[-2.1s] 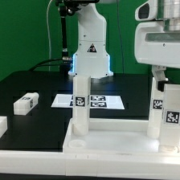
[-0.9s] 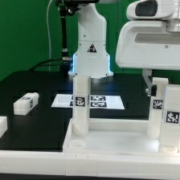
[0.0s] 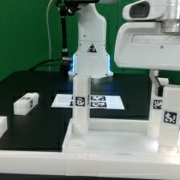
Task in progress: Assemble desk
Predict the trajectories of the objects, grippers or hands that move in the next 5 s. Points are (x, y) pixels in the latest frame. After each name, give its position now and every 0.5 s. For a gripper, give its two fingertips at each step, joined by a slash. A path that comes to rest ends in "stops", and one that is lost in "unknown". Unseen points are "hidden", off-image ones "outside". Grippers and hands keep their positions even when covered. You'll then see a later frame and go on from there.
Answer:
gripper: (166, 96)/outside (165, 96)/outside (166, 96)/(177, 100) (165, 95)/(178, 101) (160, 95)/outside (156, 97)/outside (155, 98)/outside (158, 99)/outside (165, 99)/outside (165, 99)/outside (167, 99)/outside

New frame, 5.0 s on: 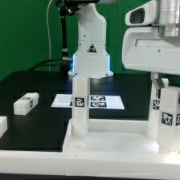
gripper: (167, 99)/outside (169, 99)/(178, 103) (172, 99)/(178, 103) (165, 97)/outside (160, 98)/outside (157, 100)/outside (156, 101)/outside (166, 101)/outside (164, 101)/outside (165, 101)/outside (169, 101)/(178, 105)

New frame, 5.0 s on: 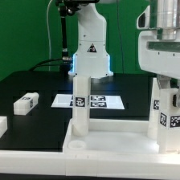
gripper: (169, 101)/(178, 105) (168, 100)/outside (159, 97)/outside (157, 99)/outside (156, 101)/outside (159, 102)/outside (165, 101)/outside (165, 101)/outside (168, 101)/outside (170, 101)/outside (161, 99)/outside

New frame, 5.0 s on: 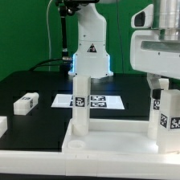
gripper: (161, 99)/outside (155, 100)/outside (154, 102)/outside (155, 103)/outside (162, 104)/outside (165, 103)/outside (163, 103)/outside (166, 103)/(178, 107) (170, 103)/(178, 107) (167, 101)/outside (160, 101)/outside

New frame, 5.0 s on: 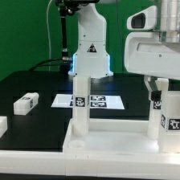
gripper: (160, 101)/outside (157, 102)/outside (156, 104)/outside (162, 104)/outside (166, 104)/outside (165, 104)/outside (167, 103)/outside (171, 103)/(178, 107) (168, 102)/outside (160, 101)/outside (158, 103)/outside

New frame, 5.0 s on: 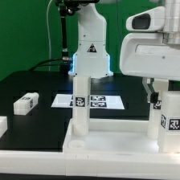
white desk leg: (170, 124) (171, 124) (171, 124) (170, 124) (165, 123) (147, 121) (154, 121) (156, 120) stops
white desk top: (122, 141) (122, 141) (122, 141) (121, 140) (119, 139) (112, 133) (110, 136) stops
gripper: (158, 103)/outside (156, 104)/outside (160, 106)/outside (166, 106)/outside (162, 105)/(178, 107) (145, 103)/(161, 107) (135, 100)/(168, 109) (105, 56)/(139, 58) (85, 55)/(118, 57) (47, 60)/(77, 62) (22, 69)/(49, 72)

